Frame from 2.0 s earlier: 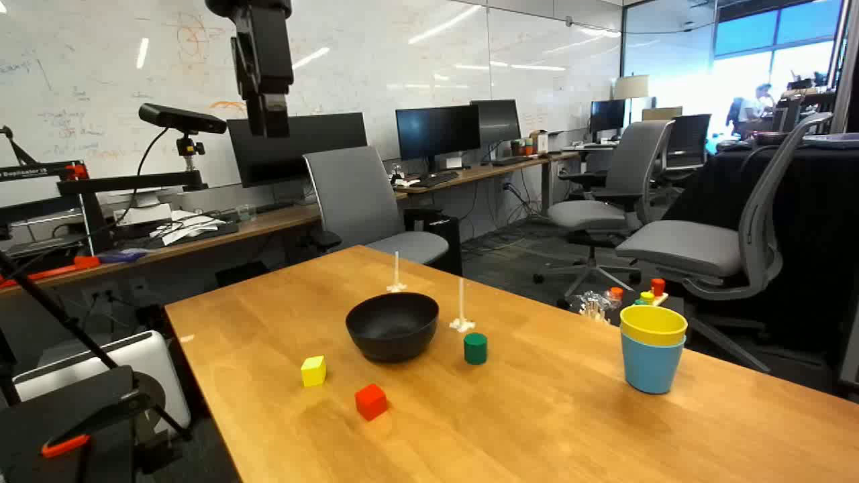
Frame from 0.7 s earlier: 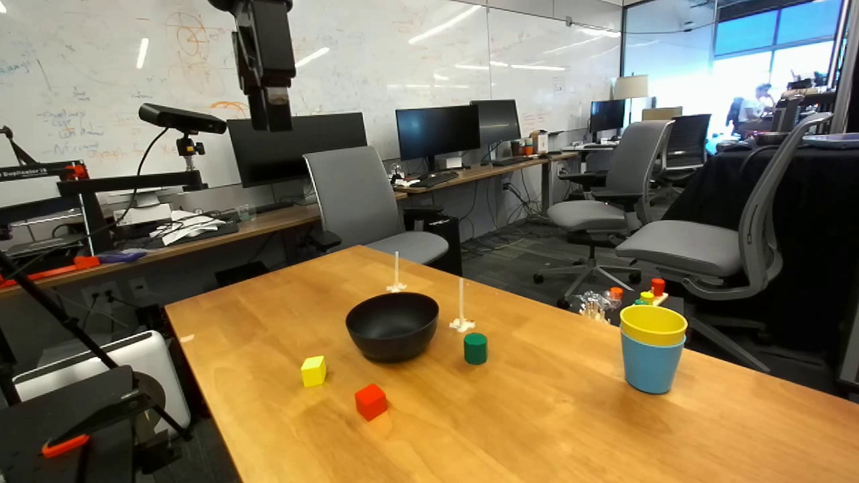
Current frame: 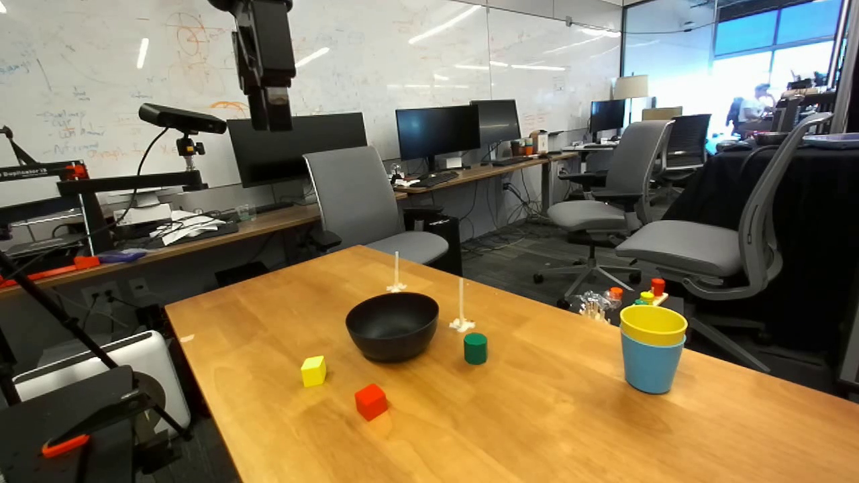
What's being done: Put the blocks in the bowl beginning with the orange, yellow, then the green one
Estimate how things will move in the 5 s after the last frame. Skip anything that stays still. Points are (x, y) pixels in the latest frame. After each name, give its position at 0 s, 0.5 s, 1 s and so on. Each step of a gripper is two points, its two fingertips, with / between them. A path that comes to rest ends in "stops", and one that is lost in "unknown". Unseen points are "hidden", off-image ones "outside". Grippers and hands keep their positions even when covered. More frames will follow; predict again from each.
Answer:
gripper: (282, 130)/(265, 131) (282, 130)/(265, 131) (282, 130)/(265, 131) (312, 138)/(293, 138) (354, 159)/(341, 152) (343, 216)/(341, 204) (336, 290)/(338, 267) (348, 317)/(346, 292) (363, 344)/(355, 318) (392, 350)/(372, 326) (399, 351)/(371, 329)

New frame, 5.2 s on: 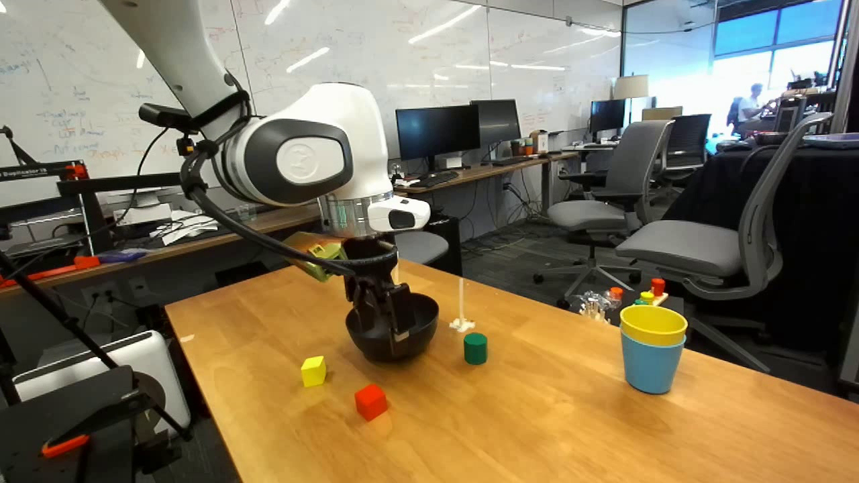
orange block: (370, 401) (370, 401) (370, 401) (372, 404) (376, 408) (386, 385) (401, 339) (398, 287) (387, 294) (386, 303) (386, 316)
gripper: (400, 353)/(369, 332) (390, 376)/(358, 351) (387, 390)/(355, 364) (386, 413)/(354, 384) (390, 420)/(372, 403) (390, 414)/(378, 402) (418, 345)/(406, 336) (412, 288)/(403, 280) (391, 300)/(387, 292) (394, 310)/(393, 303) (386, 326)/(387, 318)

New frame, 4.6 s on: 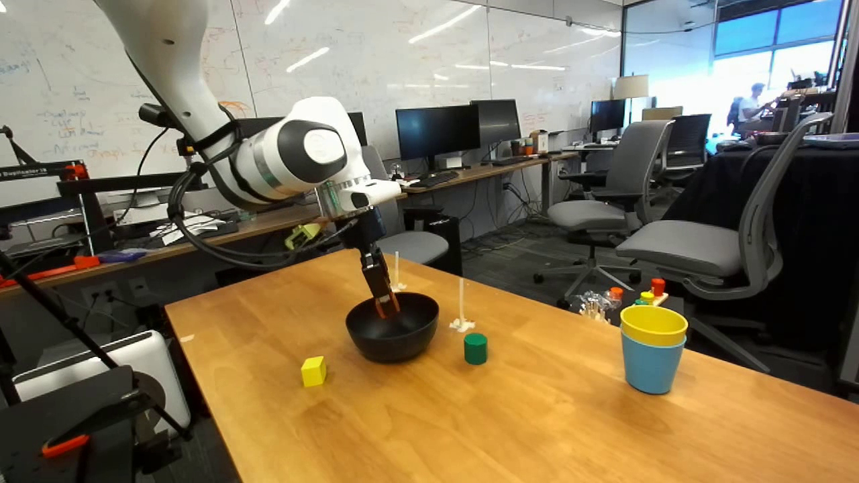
orange block: (387, 305) (386, 319) (388, 333) (395, 341) stops
gripper: (392, 312)/(391, 305) (386, 330)/(388, 322) (386, 346)/(389, 336) (386, 340)/(391, 319) (379, 292)/(383, 269) (372, 266)/(377, 244) (345, 295)/(353, 271) (309, 326)/(325, 303) (272, 353)/(293, 327) (273, 369)/(290, 340) (281, 385)/(294, 353)

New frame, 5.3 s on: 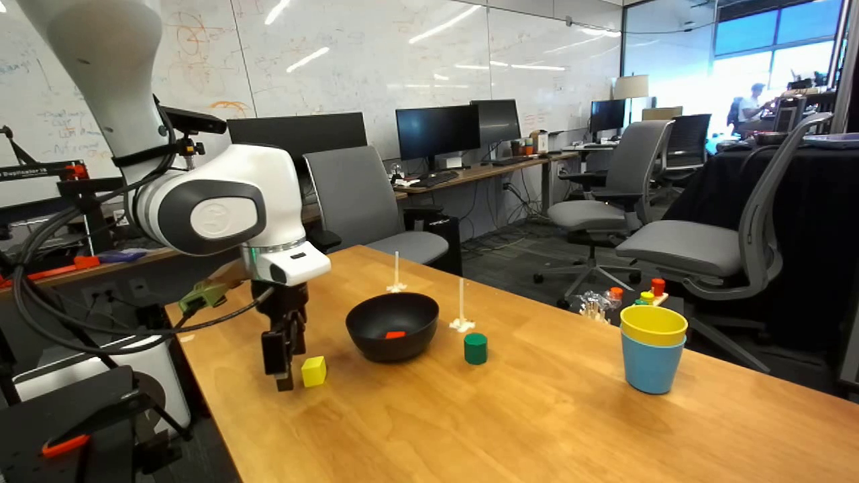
yellow block: (313, 370) (313, 370) (313, 371) (315, 372) (323, 364) (352, 314) (364, 282) (380, 288) (393, 297) (392, 314) (390, 323)
gripper: (288, 387)/(299, 354) (300, 383)/(309, 351) (309, 390)/(316, 358) (312, 391)/(315, 377) (318, 383)/(320, 371) (353, 325)/(354, 315) (360, 293)/(361, 284) (383, 300)/(384, 291) (393, 309)/(395, 301) (391, 328)/(394, 320) (388, 337)/(392, 328)

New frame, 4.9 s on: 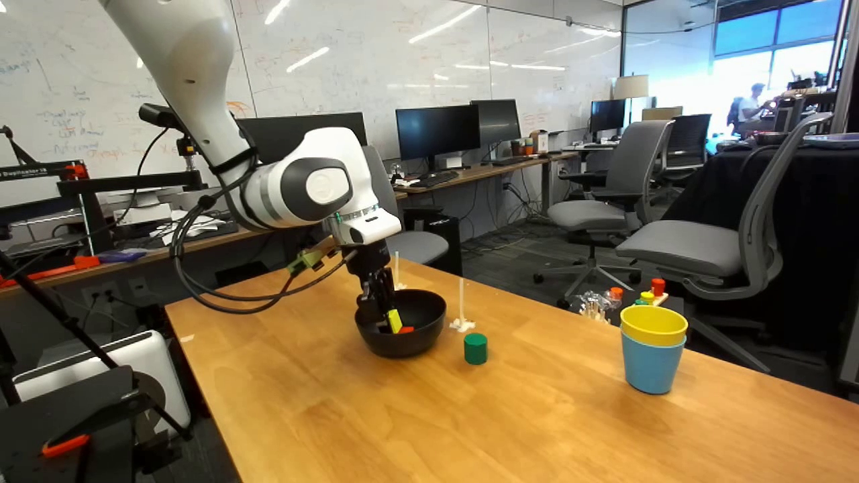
gripper: (389, 336)/(392, 327) (387, 340)/(392, 328) (385, 337)/(395, 313) (394, 313)/(404, 290) (420, 284)/(431, 259) (454, 293)/(475, 264) (429, 305)/(458, 279) (454, 317)/(481, 290) (451, 337)/(477, 310) (452, 342)/(475, 314) (456, 353)/(479, 325)

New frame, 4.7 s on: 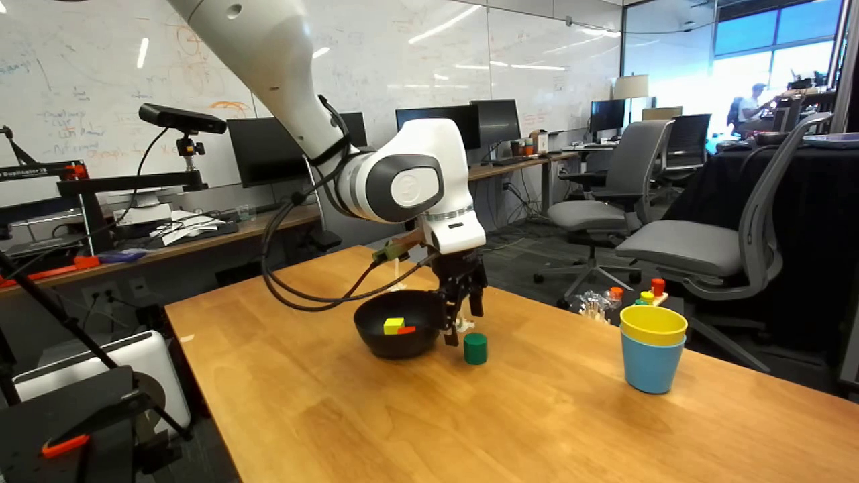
green cylinder block: (475, 349) (475, 349) (475, 349) (475, 350) (476, 349) (479, 311) (438, 302) (407, 301) (399, 305) (397, 319) (391, 327)
gripper: (454, 345)/(477, 318) (457, 356)/(480, 328) (463, 361)/(482, 336) (470, 360)/(480, 347) (472, 358)/(482, 344) (479, 319)/(487, 305) (436, 309)/(444, 296) (392, 310)/(399, 297) (398, 310)/(403, 297) (391, 332)/(396, 320) (392, 332)/(402, 314)

